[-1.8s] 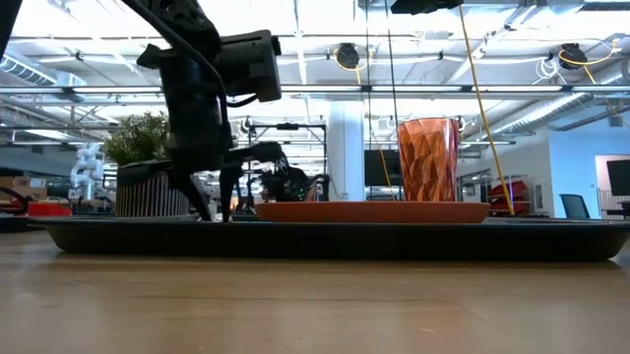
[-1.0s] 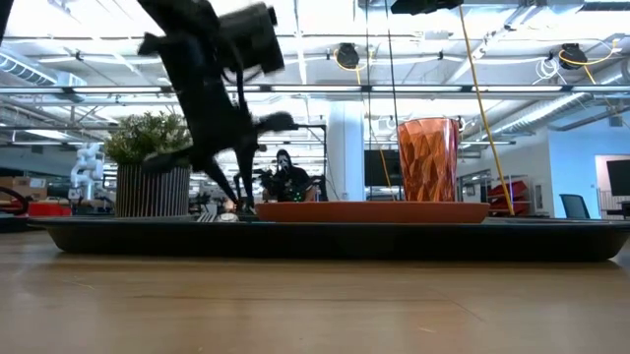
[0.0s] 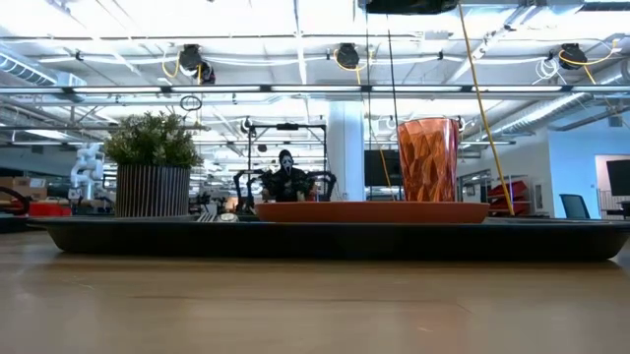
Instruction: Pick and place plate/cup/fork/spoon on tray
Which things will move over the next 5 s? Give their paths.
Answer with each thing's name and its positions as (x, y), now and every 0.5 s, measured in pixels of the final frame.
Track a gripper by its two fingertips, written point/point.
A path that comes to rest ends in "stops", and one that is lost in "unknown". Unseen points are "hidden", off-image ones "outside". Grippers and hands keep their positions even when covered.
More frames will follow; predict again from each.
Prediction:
orange plate: (372, 213) (372, 213) (372, 213) (372, 213) (372, 213) (376, 213) (379, 213) (382, 213) (388, 213) stops
silver spoon: (227, 218) (227, 218) (227, 218) (227, 218) (227, 218) hidden (229, 218) (242, 219) (263, 219) (272, 219) (272, 219)
robot's right gripper: (366, 10)/(373, 10) (279, 53)/(288, 54) (235, 97)/(244, 101) (229, 176)/(241, 178) (211, 207)/(225, 207) (206, 218)/(218, 216) (200, 225)/(211, 226) (200, 224)/(213, 227) (190, 234)/(202, 237) (188, 218)/(199, 219) (234, 207)/(242, 206)

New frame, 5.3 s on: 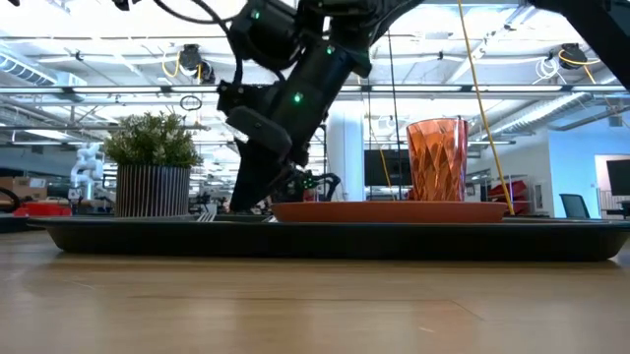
orange plate: (390, 213) (398, 199) (408, 213) (408, 213) (413, 213) (413, 213) (413, 213) (418, 213) (425, 213) stops
silver spoon: (272, 219) (276, 220) (273, 218) (281, 219) (287, 219) (288, 219) (290, 220) (294, 220) stops
robot's right gripper: (236, 210)/(245, 209) (243, 238)/(252, 237) (231, 229)/(241, 228) (255, 238)/(263, 234) (254, 229)/(261, 225) (277, 205)/(278, 200) (298, 215)/(302, 210) (295, 224)/(299, 219) (282, 218)/(284, 216) (295, 194)/(296, 192) (314, 221)/(314, 221)

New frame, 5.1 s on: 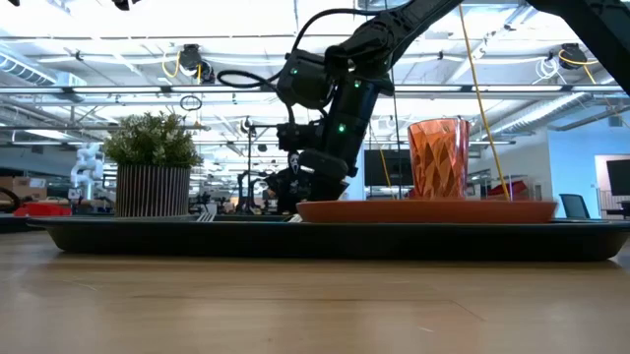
silver spoon: (297, 219) (291, 219) (284, 219) (278, 218) (270, 218) (262, 218) (258, 218) (258, 218) hidden (252, 218) (248, 219)
black tray: (335, 238) (335, 238) (335, 238) (335, 238) (333, 238) (332, 238) (332, 238) (329, 238) (322, 239) stops
robot's right gripper: (314, 223)/(314, 223) (285, 210)/(285, 210) (295, 216)/(295, 216) (287, 223)/(287, 223) (294, 226)/(294, 226) (272, 228)/(272, 228) (254, 222)/(254, 222) (256, 230)/(256, 230) (230, 233)/(230, 233) (239, 219)/(239, 219) (244, 229)/(244, 229)

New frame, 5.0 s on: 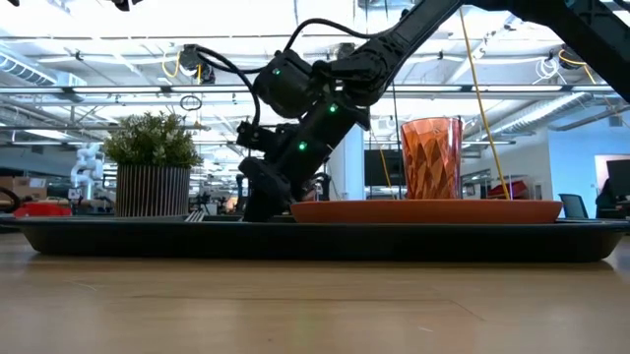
silver spoon: (248, 219) hidden (225, 218) stops
robot's right gripper: (244, 229)/(244, 229) (224, 238)/(224, 238) (222, 239)/(222, 239) (225, 238)/(225, 238) (215, 227)/(215, 227) (229, 207)/(229, 207) (236, 212)/(236, 212) (227, 204)/(227, 204) (227, 211)/(227, 211) stops

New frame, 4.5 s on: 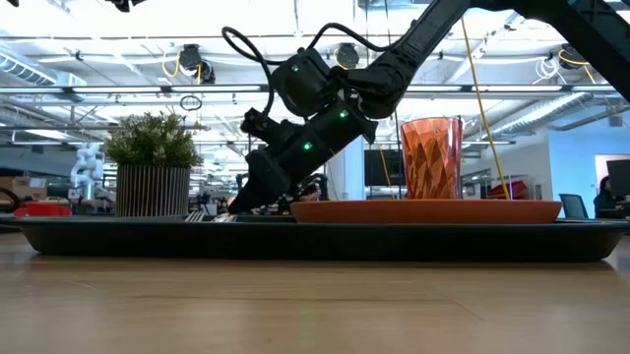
orange plate: (426, 213) (426, 213) (426, 213) (426, 213) (426, 213) (426, 213) (426, 213) (426, 213) (411, 213) (369, 213) (345, 213)
robot's right gripper: (228, 213)/(228, 213) (228, 213)/(228, 213) (231, 209)/(231, 209) (224, 225)/(224, 225) (217, 213)/(217, 213) (217, 218)/(217, 218) (257, 136)/(257, 136) (388, 180)/(388, 180) (438, 243)/(438, 241) (379, 234)/(380, 233) (352, 225)/(354, 225)

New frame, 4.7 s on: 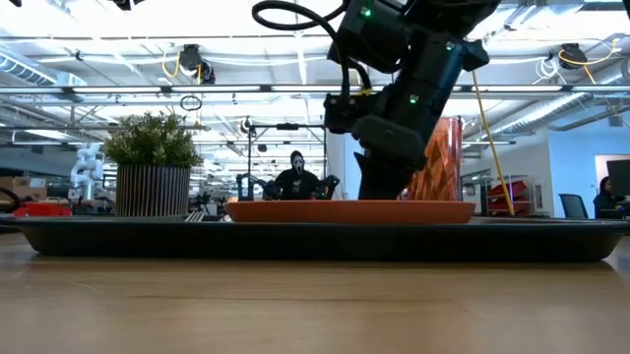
orange plate: (350, 213) (342, 213) (333, 213) stops
robot's right gripper: (360, 228)/(362, 227) (351, 229)/(353, 229) (333, 242)/(335, 241) (337, 243)/(340, 242) (336, 208)/(339, 208) (368, 138)/(370, 142) (516, 129)/(514, 141) (622, 155)/(614, 169) outside outside (607, 266)/(607, 266)

